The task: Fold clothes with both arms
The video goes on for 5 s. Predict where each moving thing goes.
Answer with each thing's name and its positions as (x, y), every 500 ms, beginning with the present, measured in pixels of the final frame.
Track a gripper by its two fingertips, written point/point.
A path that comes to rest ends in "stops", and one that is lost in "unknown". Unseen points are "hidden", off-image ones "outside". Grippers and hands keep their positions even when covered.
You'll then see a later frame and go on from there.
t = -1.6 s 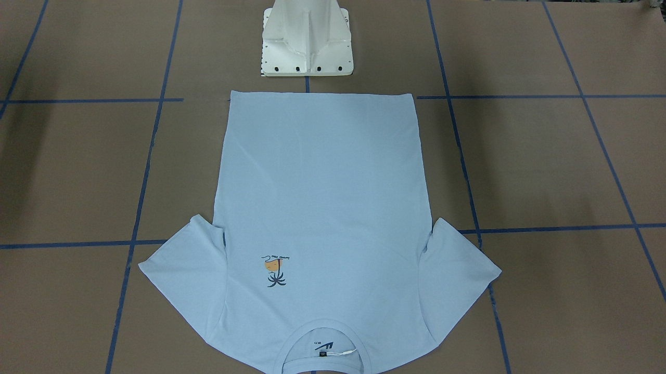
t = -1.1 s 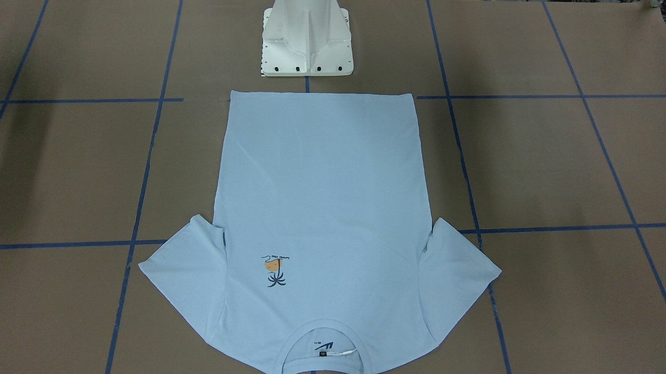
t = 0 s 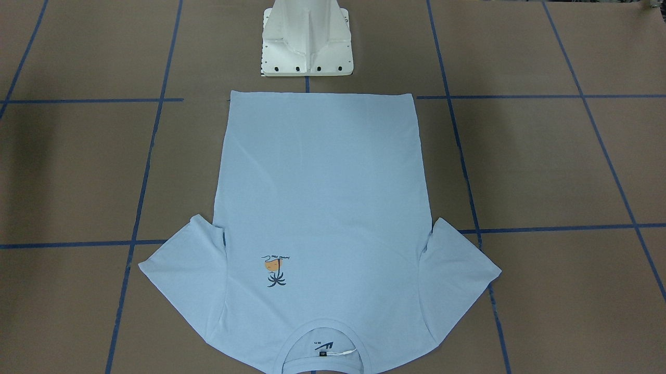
robot's right gripper: outside outside (90, 247)/(45, 252) (153, 258)/(118, 261) (163, 259)/(139, 262) (147, 264)/(144, 265) (153, 269)/(153, 269) (199, 268)/(199, 268) (248, 258)/(248, 258) (257, 261)/(257, 261) (265, 266)/(265, 266)

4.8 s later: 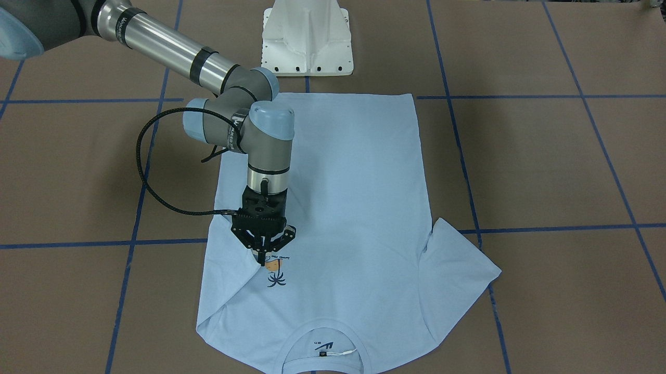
robot's left gripper: outside outside outside outside/(662, 150) (611, 217)/(565, 203) (549, 251)/(528, 247) (512, 272)/(494, 272) (510, 274)/(492, 273) (505, 273)/(488, 272) (502, 272)/(486, 271) (493, 272)/(491, 272)
robot's right gripper: (263, 265)/(263, 265) (266, 268)/(266, 267) (288, 275)/(255, 271) (232, 280)/(178, 278) (56, 287)/outside outside outside stops

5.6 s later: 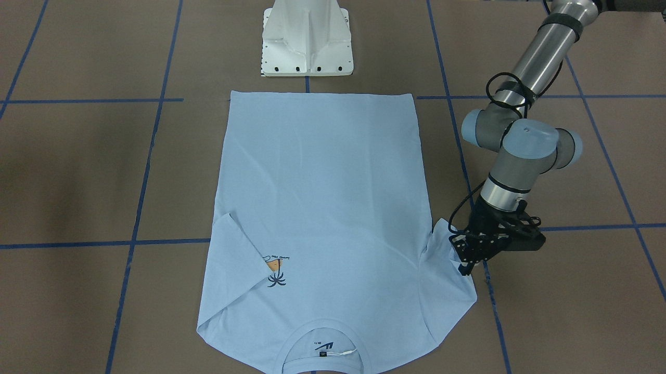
robot's left gripper: (464, 273)/(463, 273) (396, 262)/(395, 262) (386, 258)/(385, 258) (404, 246)/(371, 245) (423, 201)/(384, 196) (398, 160)/(364, 153) (424, 123)/(395, 118) (423, 104)/(401, 104) (417, 99)/(401, 100) (412, 99)/(401, 100) (410, 100)/(401, 101)
robot's right gripper: outside outside outside outside (96, 211)/(50, 214) (191, 142)/(156, 141) (221, 94)/(192, 94) (225, 88)/(202, 86) stops

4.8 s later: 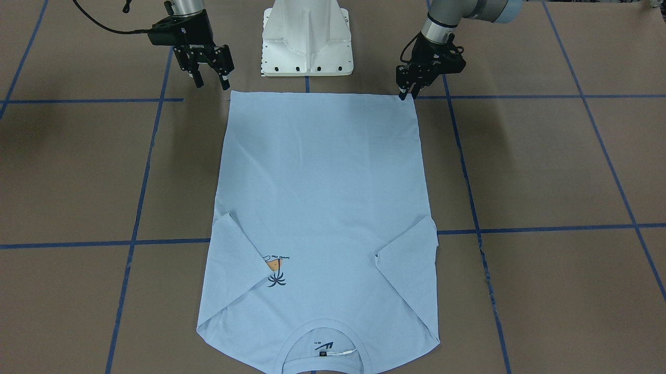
light blue T-shirt: (321, 234) (321, 234) (321, 234) (321, 234) (321, 234) (321, 234) (321, 234) (321, 234) (321, 233) (321, 233) (321, 172)
robot's left gripper: (411, 100)/(401, 101) (407, 100)/(405, 101) (404, 100)/(404, 100) (402, 99)/(402, 99) (402, 99)/(401, 99) (402, 99)/(401, 99) (402, 99)/(401, 99) (402, 99)/(401, 99) (402, 99)/(401, 99) (399, 90)/(399, 90) (396, 20)/(396, 20)
robot's right gripper: (227, 90)/(202, 88) (231, 92)/(207, 90) (232, 96)/(214, 92) (240, 102)/(224, 98) (241, 101)/(226, 97) (242, 97)/(229, 93) (241, 97)/(229, 94) (239, 98)/(230, 95) (237, 97)/(234, 96) (236, 91)/(235, 91) (220, 40)/(220, 40)

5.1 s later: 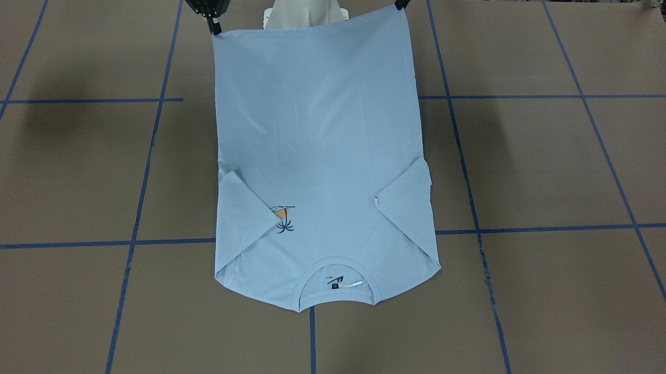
light blue T-shirt: (322, 164) (324, 180) (326, 197) (329, 213) (331, 216) stops
robot's left gripper: (397, 11)/(397, 11) (406, 17)/(406, 17) (441, 84)/(440, 84) (455, 150)/(455, 150) (456, 210)/(456, 210) (448, 247)/(448, 247) (442, 253)/(442, 253) (445, 249)/(432, 248) (455, 196)/(419, 190) (439, 162)/(409, 159) (430, 161)/(410, 160)
robot's right gripper: (218, 36)/(217, 36) (214, 41)/(214, 41) (211, 84)/(210, 84) (210, 154)/(209, 154) (220, 218)/(220, 218) (226, 246)/(225, 246) (223, 249)/(222, 249) (232, 248)/(223, 245) (246, 249)/(211, 238) stops

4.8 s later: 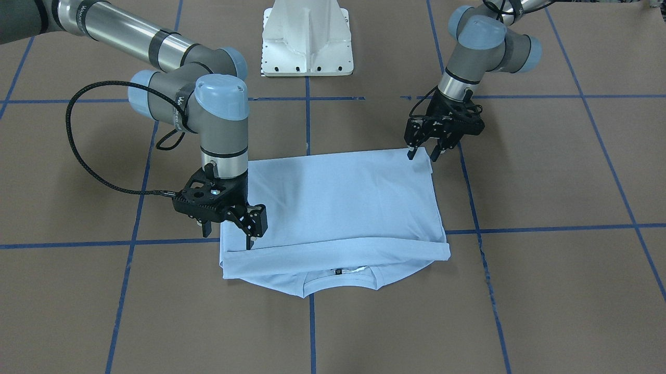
light blue T-shirt: (334, 220) (334, 220) (335, 220) (340, 220) (346, 220) (375, 242) (406, 265) stops
robot's left gripper: (430, 161)/(410, 159) (429, 160)/(410, 159) (424, 158)/(409, 157) (416, 155)/(416, 155) (441, 166)/(441, 166) (498, 234)/(498, 234) (521, 318)/(520, 318) (535, 319)/(511, 316) (542, 301)/(497, 292) stops
robot's right gripper: (248, 247)/(209, 236) (248, 247)/(209, 236) (247, 247)/(208, 236) (246, 247)/(207, 236) (246, 247)/(207, 236) (245, 248)/(206, 236) (248, 246)/(209, 235) (261, 245)/(223, 234) (317, 256)/(280, 245) (339, 259)/(307, 251) (332, 259)/(306, 254)

